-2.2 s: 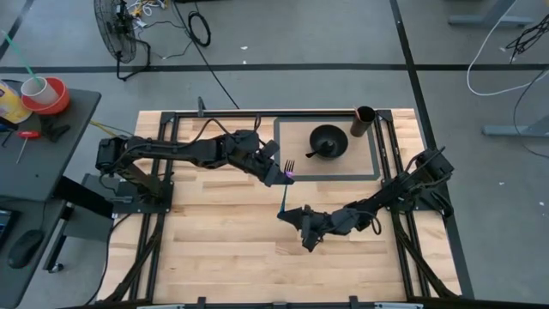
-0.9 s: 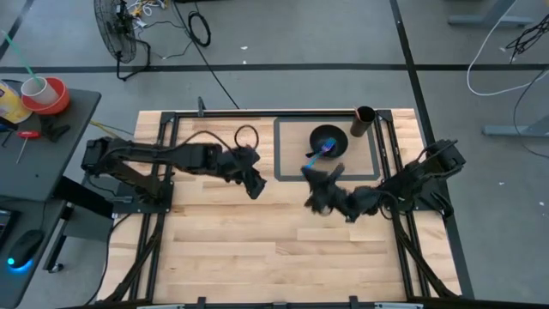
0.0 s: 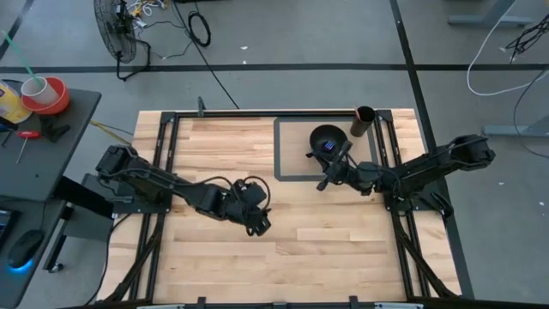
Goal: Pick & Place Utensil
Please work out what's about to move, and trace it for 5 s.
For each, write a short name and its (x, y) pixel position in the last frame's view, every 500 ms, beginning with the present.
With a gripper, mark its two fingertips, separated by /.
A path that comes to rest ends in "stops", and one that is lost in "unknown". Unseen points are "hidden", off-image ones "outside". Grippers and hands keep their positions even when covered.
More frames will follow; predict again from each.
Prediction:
robot's left gripper: (264, 198)/(271, 208) (268, 201)/(275, 212) (269, 202)/(276, 213) (271, 204)/(278, 215) (271, 205)/(278, 216) (272, 205)/(279, 216) (272, 207)/(278, 218) (272, 205)/(279, 216) (272, 205)/(279, 216) (273, 205)/(280, 216) (276, 207)/(283, 219)
robot's right gripper: (311, 152)/(311, 152) (312, 146)/(312, 146) (314, 145)/(315, 144) (313, 147)/(313, 147) (313, 147)/(313, 147) (313, 148)/(313, 148) (313, 149)/(313, 148) (312, 153)/(313, 152) (312, 154)/(313, 152) (312, 158)/(312, 155) (312, 165)/(313, 157)

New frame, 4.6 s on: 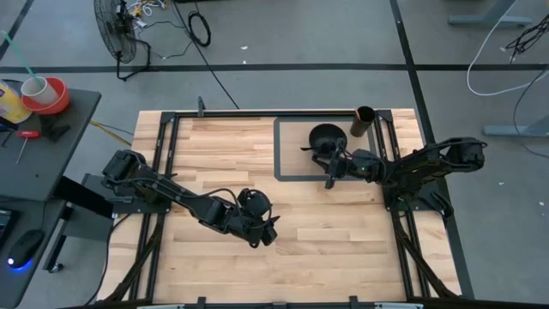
robot's left gripper: (273, 205)/(280, 216) (279, 211)/(284, 223) (289, 207)/(292, 219) (270, 187)/(272, 200) (254, 179)/(257, 187) (255, 182)/(257, 187) (259, 191)/(260, 197) (226, 184)/(226, 187) (216, 190)/(216, 192) (214, 188)/(214, 191) (207, 197)/(206, 199)
robot's right gripper: (311, 159)/(312, 155) (312, 165)/(314, 156) (311, 181)/(312, 167) (331, 179)/(328, 168) (341, 179)/(340, 174) (344, 190)/(344, 190) (350, 198)/(350, 198) (349, 197)/(348, 197) (339, 182)/(339, 181) stops

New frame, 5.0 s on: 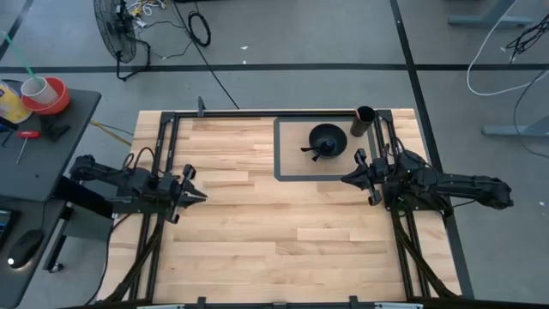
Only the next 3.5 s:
robot's left gripper: (207, 197)/(206, 199) (211, 186)/(211, 187) stops
robot's right gripper: (341, 180)/(341, 179) (338, 171)/(338, 170) (344, 184)/(344, 183) (342, 167)/(342, 166) stops

